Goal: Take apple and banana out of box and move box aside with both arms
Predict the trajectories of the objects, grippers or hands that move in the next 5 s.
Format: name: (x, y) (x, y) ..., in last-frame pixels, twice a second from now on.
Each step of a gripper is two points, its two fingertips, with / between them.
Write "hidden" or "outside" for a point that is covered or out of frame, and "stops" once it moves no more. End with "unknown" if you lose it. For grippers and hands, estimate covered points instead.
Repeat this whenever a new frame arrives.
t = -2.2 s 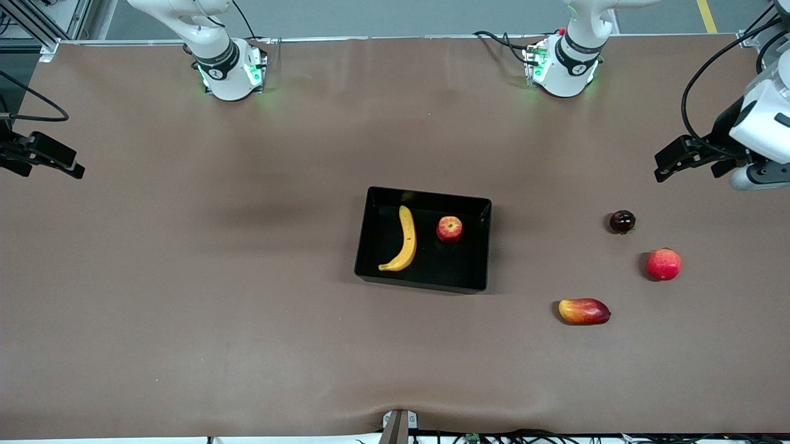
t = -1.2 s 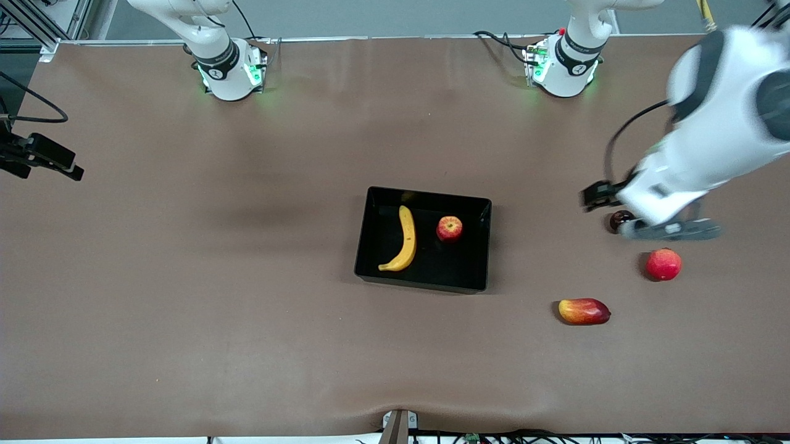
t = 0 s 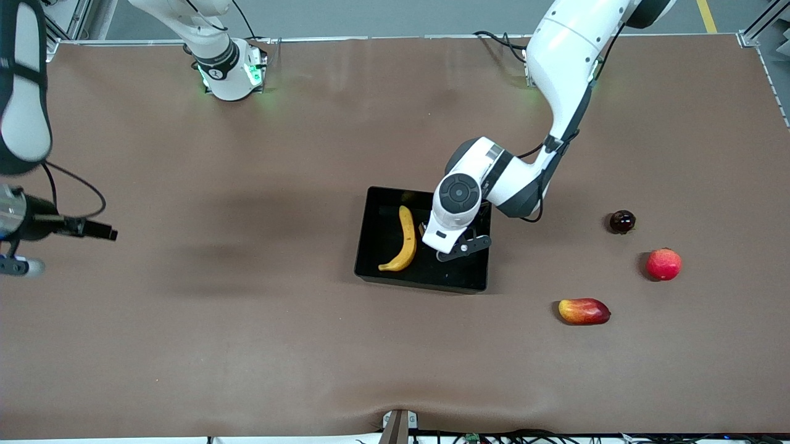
red-yellow apple: hidden hidden hidden (551, 261) (587, 263) (599, 260) stops
robot's left gripper: (432, 231)/(463, 220) (439, 231)/(463, 223) (461, 243)/(487, 235) (545, 261)/(574, 255) (587, 266)/(612, 260) (587, 263)/(613, 257) (580, 260)/(618, 254) (480, 230)/(517, 227) (407, 227)/(440, 227) (396, 242)/(426, 243) (404, 244)/(416, 244)
robot's right gripper: (74, 230)/(114, 235) (84, 241)/(120, 247) (106, 240)/(143, 245) (156, 239)/(190, 249) (196, 236)/(231, 242) (203, 240)/(237, 246) (226, 237)/(260, 246) (227, 237)/(261, 245) (245, 237)/(279, 244) (256, 234)/(289, 242) (269, 233)/(301, 241)

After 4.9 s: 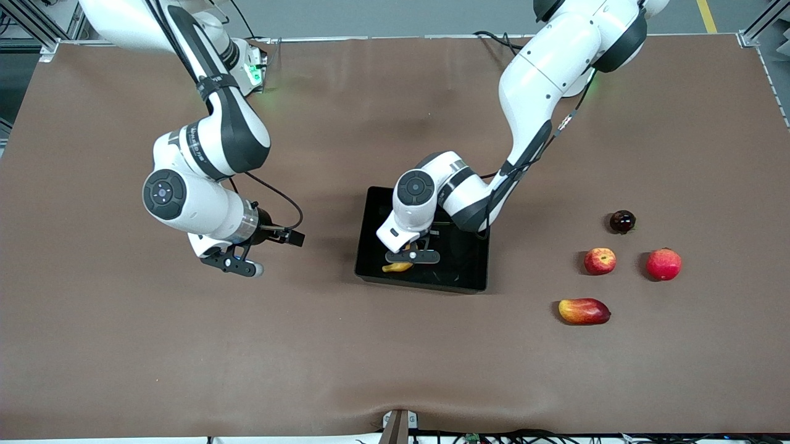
yellow banana: (405, 242) (410, 242) (427, 244) (535, 252) (601, 280) (642, 308) (642, 313) (641, 318) (640, 321) stops
black rectangular box: (423, 239) (423, 239) (423, 239) (422, 239) (403, 246) (363, 254) (266, 248) (189, 233) (176, 231) stops
robot's left gripper: (404, 243)/(418, 243) (413, 243)/(425, 244) (428, 244)/(441, 244) (532, 252)/(548, 254) (630, 286)/(645, 286) (641, 315)/(655, 315) (640, 319)/(653, 320) (639, 322)/(652, 321) (640, 325)/(652, 323) (638, 333)/(665, 329) (641, 329)/(680, 322)
robot's right gripper: (268, 233)/(300, 241) (272, 232)/(304, 240) (304, 237)/(335, 244) (352, 240)/(365, 243) (352, 247)/(354, 247) (296, 246)/(298, 247) (196, 246)/(198, 246) (109, 238)/(111, 238) (114, 239)/(116, 239) (113, 233)/(121, 232) (46, 244)/(73, 233)

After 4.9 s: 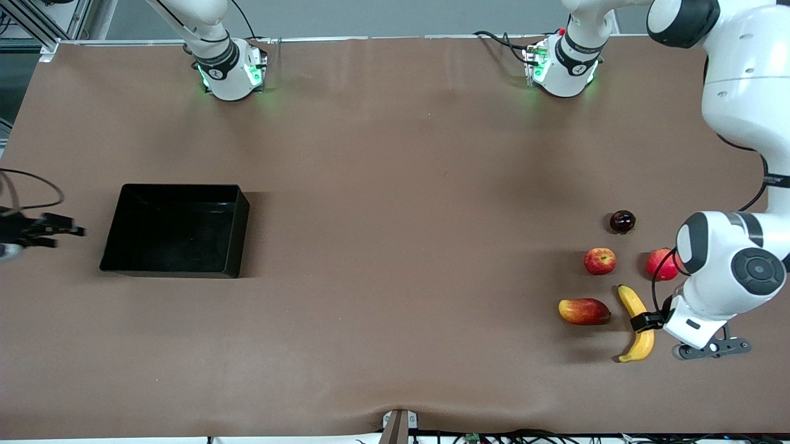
robot's left gripper: (639, 330)/(678, 324) (655, 305)/(698, 293) (655, 247)/(703, 234) (666, 178)/(722, 172) (671, 152)/(725, 149) (663, 153)/(717, 151) (660, 156)/(713, 154) stops
robot's right gripper: (59, 243)/(84, 233) (11, 244)/(41, 228) (28, 228)/(61, 219) (25, 204)/(63, 201) (40, 179)/(91, 182) (45, 170)/(92, 174) (28, 161)/(81, 160) (29, 163)/(82, 161) (30, 162)/(84, 157) stops

